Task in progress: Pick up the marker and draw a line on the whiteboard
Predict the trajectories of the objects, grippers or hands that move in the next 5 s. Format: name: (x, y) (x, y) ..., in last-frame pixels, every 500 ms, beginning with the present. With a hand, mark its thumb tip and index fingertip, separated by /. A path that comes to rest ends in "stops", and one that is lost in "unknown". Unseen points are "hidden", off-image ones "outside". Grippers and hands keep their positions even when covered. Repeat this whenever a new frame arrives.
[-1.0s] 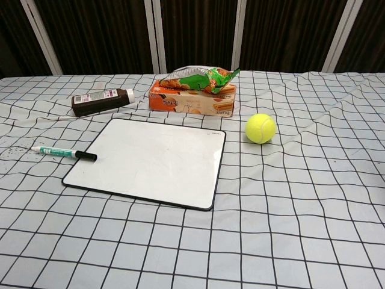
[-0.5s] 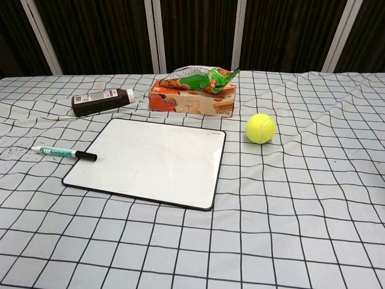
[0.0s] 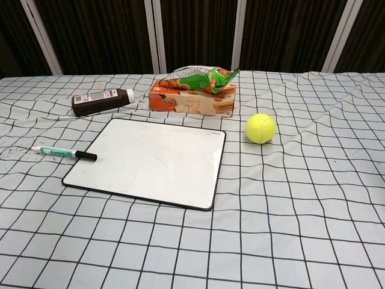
green and white marker with black cap: (64, 153) (64, 153) (64, 153) (72, 151) (72, 140) (109, 102) (167, 109) (177, 117) (178, 123) (168, 144) (150, 104)
robot hand with orange thumb: outside (0, 140)/(3, 125) (52, 151)/(59, 137) (68, 159)/(73, 146) (73, 146)/(75, 136) (111, 109)/(109, 96) (170, 116)/(167, 105) (180, 124)/(176, 113) (182, 129)/(178, 119) (172, 151)/(169, 138) (154, 112)/(150, 99)

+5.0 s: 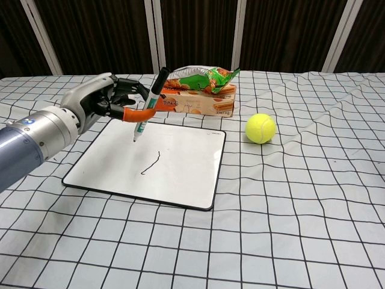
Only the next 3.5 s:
green and white marker with black cap: (150, 104) (165, 111) (174, 119) (167, 124) (134, 109) (108, 86) (81, 109) (60, 149)
robot hand with orange thumb: (154, 112)/(150, 99) (169, 117)/(165, 106) (177, 125)/(174, 114) (170, 129)/(168, 118) (137, 114)/(136, 102) (112, 91)/(110, 79) (81, 115)/(82, 102) (54, 148)/(60, 132)

